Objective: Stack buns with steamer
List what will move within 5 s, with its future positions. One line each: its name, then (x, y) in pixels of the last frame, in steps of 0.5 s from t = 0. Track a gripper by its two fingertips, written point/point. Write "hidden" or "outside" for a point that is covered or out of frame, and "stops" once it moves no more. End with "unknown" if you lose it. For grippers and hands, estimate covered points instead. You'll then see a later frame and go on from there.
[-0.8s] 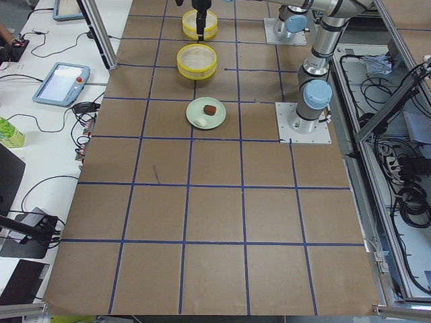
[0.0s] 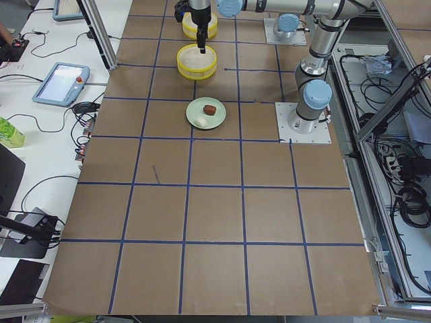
white bun: (201, 122) (201, 122) (201, 122) (198, 117) (195, 112) (192, 106) (192, 82) (194, 65) (196, 63) hidden hidden
yellow steamer basket: (200, 25) (200, 25) (200, 25) (199, 22) (198, 19) (197, 15) (196, 11) (194, 10) (193, 15) (193, 25) (193, 34)
left gripper: (203, 53)/(203, 49) (202, 97)/(202, 92) (200, 116)/(201, 111) (197, 116)/(199, 111) (195, 112)/(196, 107) (192, 107)/(194, 102) (193, 84)/(194, 79) (195, 65)/(196, 60) (197, 68)/(198, 63) (199, 84)/(200, 79) (201, 100)/(202, 96)
right gripper: outside outside (201, 13)/(201, 9) (200, 10)/(200, 7) (198, 7)/(198, 4) (197, 4)/(197, 2) outside outside outside outside (198, 26)/(198, 23)

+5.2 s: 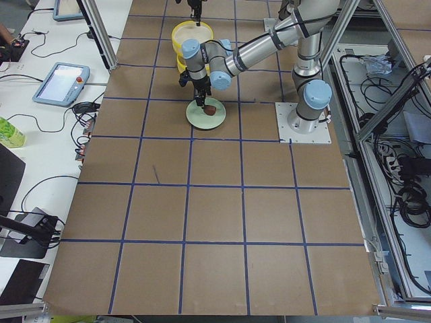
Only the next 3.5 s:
brown bun: (209, 110) (207, 108) (205, 105) (198, 83) (191, 61) (189, 56) (187, 50) (187, 49)
yellow steamer basket: (193, 38) (193, 43) (193, 48) (195, 51) stops
left gripper: (201, 107)/(203, 102) (202, 107)/(204, 102) (203, 108)/(204, 102) (197, 85)/(198, 80) (192, 63)/(193, 58) (193, 56)/(194, 50) (194, 48)/(194, 43) (201, 43)/(200, 38)
right gripper: (198, 26)/(198, 23) (198, 30)/(198, 28) (199, 35)/(199, 32) (199, 37)/(199, 34) (200, 38)/(200, 35) outside outside outside

